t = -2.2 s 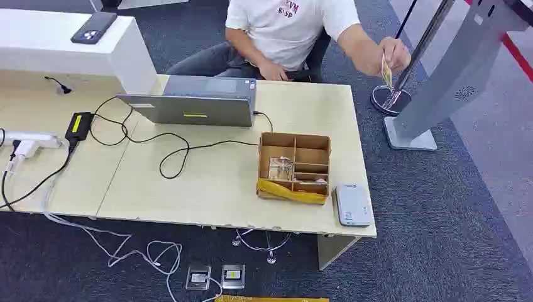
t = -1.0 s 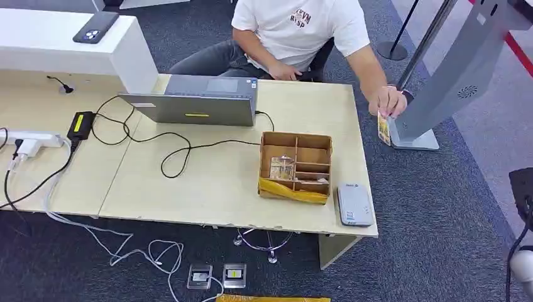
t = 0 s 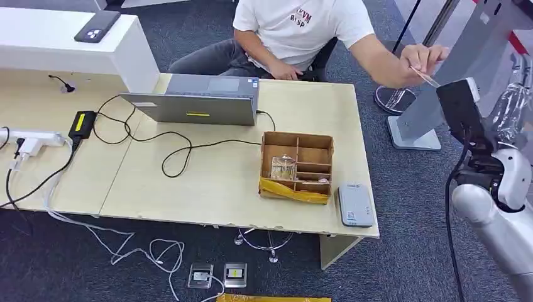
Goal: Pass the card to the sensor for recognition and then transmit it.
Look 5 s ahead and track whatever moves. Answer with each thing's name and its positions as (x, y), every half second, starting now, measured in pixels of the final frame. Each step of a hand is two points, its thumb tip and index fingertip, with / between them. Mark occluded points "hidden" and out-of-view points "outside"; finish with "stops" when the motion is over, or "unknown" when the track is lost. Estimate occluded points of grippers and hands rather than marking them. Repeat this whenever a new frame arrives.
yellow printed card: (425, 78) (385, 94) (373, 102) (368, 108) (378, 103) (374, 109) (369, 125) (363, 153) (364, 167) (362, 178) (359, 189)
human hand on the right: (410, 70)/(418, 68) (378, 85)/(388, 88) (363, 94)/(373, 96) (352, 102)/(361, 102) (356, 101)/(365, 102) (314, 103)/(312, 103) (289, 104)/(281, 105) (290, 106)/(281, 108) stops
five-fingered robot hand: (478, 104)/(514, 55) (419, 97)/(444, 55) (395, 102)/(413, 63) (381, 108)/(391, 73) (379, 110)/(384, 95) (374, 116)/(378, 101) (367, 131)/(371, 117) (361, 158)/(364, 146) (361, 173)/(364, 160) (359, 183)/(362, 171) (356, 194)/(359, 183)

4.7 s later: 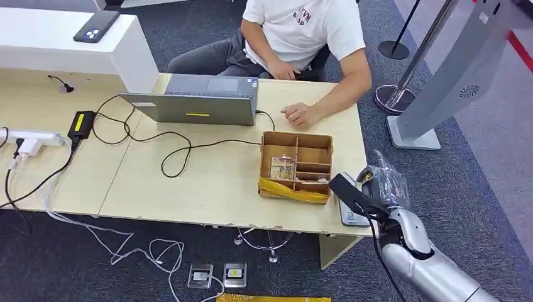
yellow printed card: (361, 182) (358, 193) (357, 195) (355, 194) (359, 177) (361, 134) (356, 99) (329, 93) (310, 99) (292, 108) (281, 114)
human hand on the right: (289, 108)/(281, 112) (288, 109)/(280, 112) (288, 109)/(280, 112) (287, 109)/(279, 113) (293, 107)/(286, 111) (322, 98)/(322, 103) (341, 90)/(347, 96) (324, 89)/(328, 95) (311, 92)/(312, 99) (297, 107)/(292, 113) (288, 115)/(280, 121)
five-fingered robot hand: (357, 188)/(361, 175) (355, 199)/(359, 188) (354, 201)/(357, 190) (353, 200)/(355, 189) (356, 183)/(359, 171) (359, 140)/(362, 126) (355, 105)/(358, 89) (331, 102)/(335, 81) (325, 112)/(338, 73) (327, 119)/(339, 72) (324, 134)/(333, 82)

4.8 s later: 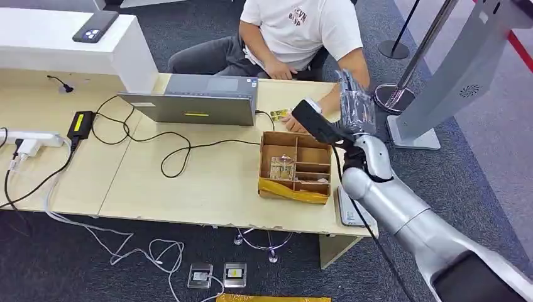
human hand on the right: (288, 115)/(281, 121) (287, 116)/(279, 122) (286, 117)/(277, 122) (286, 117)/(277, 123) (286, 117)/(277, 123) (286, 117)/(277, 123) (286, 117)/(277, 123) (291, 119)/(283, 126) (293, 121)/(288, 128) (294, 122)/(293, 130) (295, 124)/(297, 131)
five-fingered robot hand: (328, 123)/(340, 72) (318, 150)/(324, 98) (307, 177)/(307, 125) (298, 189)/(301, 137) (298, 192)/(299, 143) (299, 195)/(298, 147) (305, 201)/(305, 154) (312, 203)/(314, 157) (311, 201)/(314, 156) (306, 199)/(310, 154) (302, 197)/(306, 152)

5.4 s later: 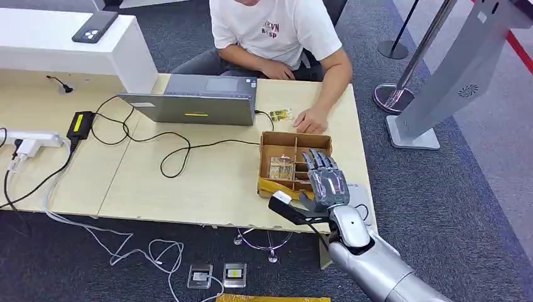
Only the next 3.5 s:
pale thin card: (309, 181) (310, 180) (310, 179) (316, 140) (322, 100) (319, 83) (309, 80) hidden
human hand on the left: (294, 77)/(289, 81) (294, 77)/(289, 81) (294, 77)/(289, 81) (294, 77)/(289, 81) (294, 77)/(288, 81) (278, 67)/(276, 69) (252, 50)/(257, 49) (137, 33)/(116, 30)
human hand on the right: (294, 125)/(297, 132) (293, 124)/(297, 133) (298, 114)/(297, 121) (304, 105)/(308, 107) (311, 95)/(319, 93) (310, 86)/(318, 86) (304, 78)/(309, 82) (243, 51)/(243, 58)
five-fingered robot hand: (301, 194)/(303, 154) (303, 187)/(303, 174) (303, 186)/(303, 173) (312, 147)/(313, 131) (322, 107)/(323, 90) (323, 96)/(326, 67) (318, 103)/(326, 57) (347, 104)/(377, 52)

